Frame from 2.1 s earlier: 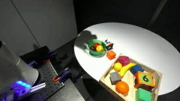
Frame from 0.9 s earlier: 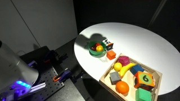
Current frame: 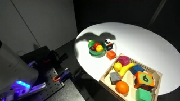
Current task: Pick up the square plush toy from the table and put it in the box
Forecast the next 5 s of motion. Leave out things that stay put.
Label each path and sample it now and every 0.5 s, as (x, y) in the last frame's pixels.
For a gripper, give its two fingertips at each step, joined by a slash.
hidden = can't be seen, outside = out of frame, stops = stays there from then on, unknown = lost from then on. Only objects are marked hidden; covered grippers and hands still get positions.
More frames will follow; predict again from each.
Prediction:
gripper: outside (111, 2)/(101, 0) (112, 4)/(101, 2) (112, 9)/(102, 7) (114, 19)/(106, 16) (116, 29)/(109, 25) (115, 35)/(108, 31) (114, 40)/(107, 36) (113, 42)/(106, 39) (112, 43)/(105, 40) (112, 44)/(105, 41)

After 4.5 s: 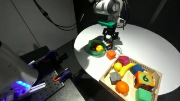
black and white plush cube: (108, 45) (108, 45) (109, 45) (109, 44) (108, 40) (107, 37) (110, 37) (117, 39) (123, 42) (127, 50) (131, 58)
gripper: (112, 43)/(105, 40) (112, 44)/(105, 41) (111, 45)/(107, 42) (111, 42)/(109, 41) (111, 38)/(109, 37) (109, 35)/(107, 34) (109, 33)/(108, 32) (117, 34)/(115, 33) (126, 40)/(124, 39) (134, 48)/(132, 47) (138, 56)/(134, 55)

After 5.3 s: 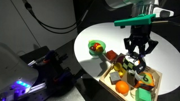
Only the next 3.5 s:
black and white plush cube: (134, 64) (132, 70) (130, 76) stops
gripper: (139, 62)/(132, 59) (146, 60)/(128, 55) (145, 50)/(128, 46) (131, 39)/(117, 35) (116, 34)/(104, 29) (103, 29)/(92, 24) (94, 22)/(83, 18) (93, 18)/(81, 15)

